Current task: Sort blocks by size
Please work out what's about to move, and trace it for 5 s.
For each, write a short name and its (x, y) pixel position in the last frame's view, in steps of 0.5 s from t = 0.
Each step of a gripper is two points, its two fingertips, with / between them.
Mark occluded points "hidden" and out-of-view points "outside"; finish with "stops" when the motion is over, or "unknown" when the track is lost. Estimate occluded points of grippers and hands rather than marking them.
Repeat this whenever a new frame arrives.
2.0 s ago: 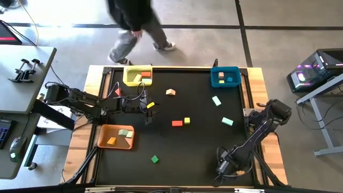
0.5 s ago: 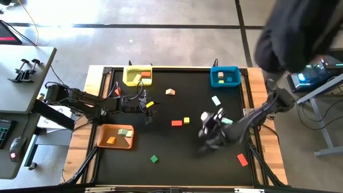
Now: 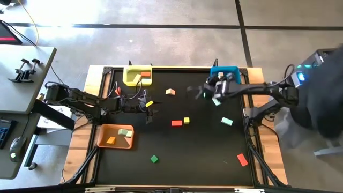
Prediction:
left gripper: (161, 103)/(159, 111) (161, 103)/(159, 111) (161, 103)/(160, 111) (162, 104)/(161, 112) (162, 105)/(161, 113) (162, 103)/(162, 112) (162, 102)/(162, 110) (163, 103)/(162, 112) (158, 117)/(157, 125) (151, 122)/(149, 130) (149, 140)/(145, 148)
right gripper: (223, 76)/(217, 76) (226, 76)/(219, 78) (224, 77)/(218, 80) (211, 79)/(203, 86) (192, 99)/(188, 107) (185, 110)/(184, 117) (186, 107)/(185, 114) (186, 107)/(184, 114) (185, 108)/(184, 115) (186, 107)/(184, 114) (186, 105)/(184, 112)

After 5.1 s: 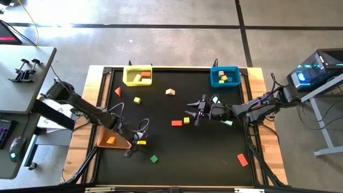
green cube: (154, 159) (154, 159) (154, 159) (154, 159) (154, 159) (156, 159) (163, 136) (168, 120) (169, 119) (169, 121) (170, 122)
left gripper: (149, 145)/(144, 152) (152, 149)/(146, 156) (154, 153)/(148, 159) (155, 154)/(148, 160) (156, 155)/(150, 162) (158, 155)/(153, 161) (164, 133)/(161, 139) (169, 117)/(167, 123) (170, 116)/(168, 122) (170, 118)/(168, 124) (170, 119)/(168, 125)
right gripper: (186, 105)/(184, 111) (186, 105)/(184, 111) (186, 106)/(184, 112) (186, 107)/(184, 113) (186, 108)/(185, 114) (186, 114)/(185, 121) (186, 118)/(185, 125) (183, 121)/(182, 128) (172, 117)/(174, 126) (169, 118)/(170, 125) (169, 119)/(170, 125)

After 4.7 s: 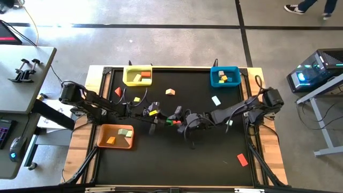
green cube: (169, 122) (170, 123) (197, 108) (216, 91) (223, 82) hidden hidden hidden (215, 79) stops
left gripper: (170, 118)/(168, 124) (170, 119)/(168, 125) (171, 115)/(170, 124) (171, 114)/(170, 123) (171, 113)/(170, 122) (171, 113)/(170, 122) (171, 113)/(170, 122) (171, 113)/(170, 121) stops
right gripper: (168, 118)/(170, 125) (169, 120)/(170, 125) (198, 106)/(197, 111) (217, 89)/(215, 94) (224, 79)/(222, 84) (222, 76)/(219, 81) (218, 75)/(214, 82) (210, 87)/(206, 94) (200, 101)/(196, 108) (195, 111)/(192, 119) (206, 120)/(207, 129)

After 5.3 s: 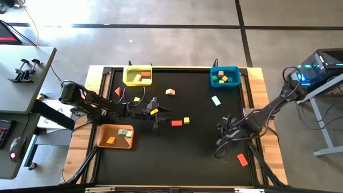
red rectangular block: (242, 160) (242, 160) (243, 163) (245, 172) (245, 176) (244, 176) (247, 179) (247, 179) (221, 155) (196, 134) (189, 121)
left gripper: (171, 110)/(171, 119) (171, 110)/(171, 119) (171, 110)/(171, 119) (171, 110)/(171, 119) (171, 110)/(171, 119) (171, 110)/(171, 119) (171, 110)/(171, 120) (171, 110)/(171, 120) (170, 113)/(169, 125) (168, 118)/(167, 132) (176, 119)/(177, 128)
right gripper: (219, 125)/(223, 135) (228, 142)/(235, 151) (232, 156)/(241, 163) (226, 156)/(236, 164) (229, 164)/(239, 170) (235, 170)/(244, 179) (242, 174)/(247, 182) (244, 175)/(247, 182) (221, 152)/(220, 159) (197, 131)/(195, 138) (191, 118)/(190, 124)

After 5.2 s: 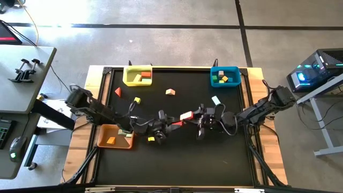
red rectangular block: (186, 116) (187, 114) (187, 116) (188, 117) (187, 121) (182, 123) (159, 96) (135, 76) hidden hidden hidden
left gripper: (180, 119)/(181, 126) (180, 113)/(182, 118) (183, 114)/(184, 119) (186, 115)/(187, 120) (187, 119)/(187, 123) (182, 120)/(183, 124) (156, 95)/(159, 100) (134, 75)/(137, 78) (133, 75)/(136, 80) (131, 76)/(136, 82) (131, 79)/(135, 86)

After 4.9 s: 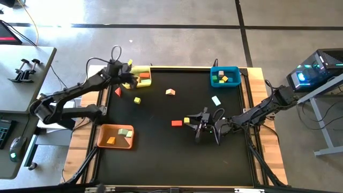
red triangular block: (118, 92) (118, 92) (118, 92) hidden hidden hidden hidden hidden hidden (133, 104) (130, 125)
left gripper: (130, 77)/(136, 83) (133, 90)/(135, 99) (136, 103)/(133, 114) (126, 96)/(126, 107) (119, 88)/(121, 99) (117, 86)/(121, 96) (117, 87)/(121, 96) (116, 88)/(120, 95) (119, 90)/(122, 96) (129, 98)/(130, 104) (132, 122)/(129, 128)

